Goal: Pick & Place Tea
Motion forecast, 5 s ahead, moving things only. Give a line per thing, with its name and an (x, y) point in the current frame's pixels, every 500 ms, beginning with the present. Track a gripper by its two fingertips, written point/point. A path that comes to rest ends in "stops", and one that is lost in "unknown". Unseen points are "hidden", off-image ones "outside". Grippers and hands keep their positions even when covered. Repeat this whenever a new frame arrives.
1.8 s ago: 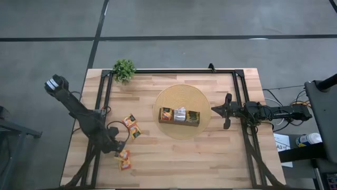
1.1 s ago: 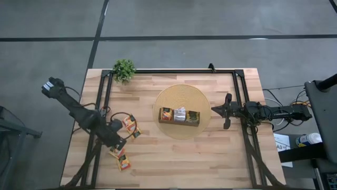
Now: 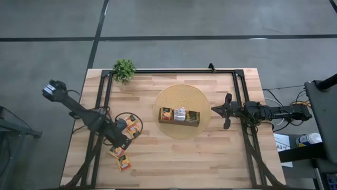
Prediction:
robot's left gripper: (121, 139)/(126, 142) (118, 145)/(125, 150) (117, 148)/(123, 152) (118, 149)/(120, 150) (123, 140)/(124, 140) (139, 118)/(139, 119) (158, 106)/(158, 106) (167, 110)/(167, 110) (168, 113)/(168, 114) (166, 111)/(166, 115) (165, 107)/(166, 115)

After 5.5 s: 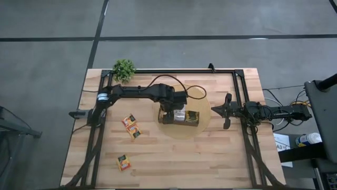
robot's left gripper: (169, 106)/(169, 115) (168, 106)/(168, 116) (169, 102)/(169, 111) (168, 102)/(168, 111) (170, 105)/(170, 115) (169, 105)/(169, 114) (159, 107)/(161, 116) (153, 105)/(157, 113) (139, 114)/(140, 123) (126, 129)/(129, 137) (126, 144)/(131, 152)

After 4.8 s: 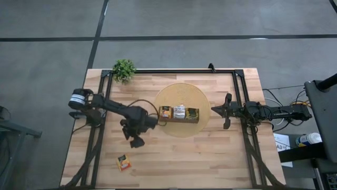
orange tea packet: (124, 163) (124, 163) (124, 164) (125, 167) (127, 168) (132, 164) (136, 160) stops
robot's left gripper: (128, 139)/(132, 147) (127, 150)/(131, 157) (124, 154)/(129, 161) (127, 159)/(131, 165) (128, 161)/(129, 162) (128, 161)/(128, 161) (129, 159)/(129, 159) (129, 159)/(132, 160) (131, 158)/(135, 159) (131, 160)/(135, 161) (128, 162)/(133, 163)

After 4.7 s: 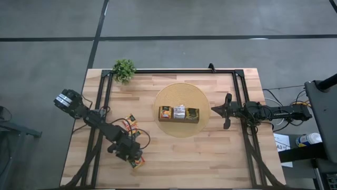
orange tea packet: (136, 161) (138, 161) (139, 161) (140, 163) (136, 167) (131, 160) (129, 158) (129, 158) (129, 158) (129, 158) hidden
robot's left gripper: (128, 161)/(132, 163) (131, 161)/(136, 162) (132, 160)/(136, 161) (133, 161)/(134, 161) (132, 160)/(132, 160) (126, 152)/(127, 152) (125, 147)/(125, 147) (124, 148)/(125, 149) (118, 147)/(125, 151) (120, 154)/(128, 157) (122, 157)/(130, 161)

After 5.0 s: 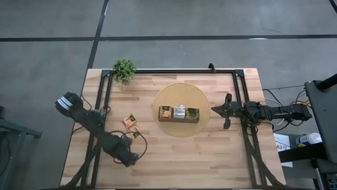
robot's left gripper: (122, 157)/(130, 161) (122, 156)/(127, 159) (122, 155)/(122, 155) (127, 146)/(127, 146) (136, 132)/(136, 132) (139, 129)/(140, 131) (134, 128)/(139, 137) (132, 139)/(136, 146) (133, 141)/(133, 142) (133, 144)/(134, 144) (133, 136)/(137, 145)

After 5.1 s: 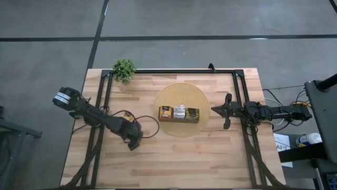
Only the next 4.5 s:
robot's left gripper: (131, 133)/(136, 143) (126, 133)/(129, 139) (130, 129)/(130, 129) (148, 115)/(148, 116) (158, 108)/(158, 108) (165, 110)/(165, 110) (166, 110)/(167, 111) (164, 109)/(166, 116) (162, 104)/(165, 116) (163, 105)/(167, 117)

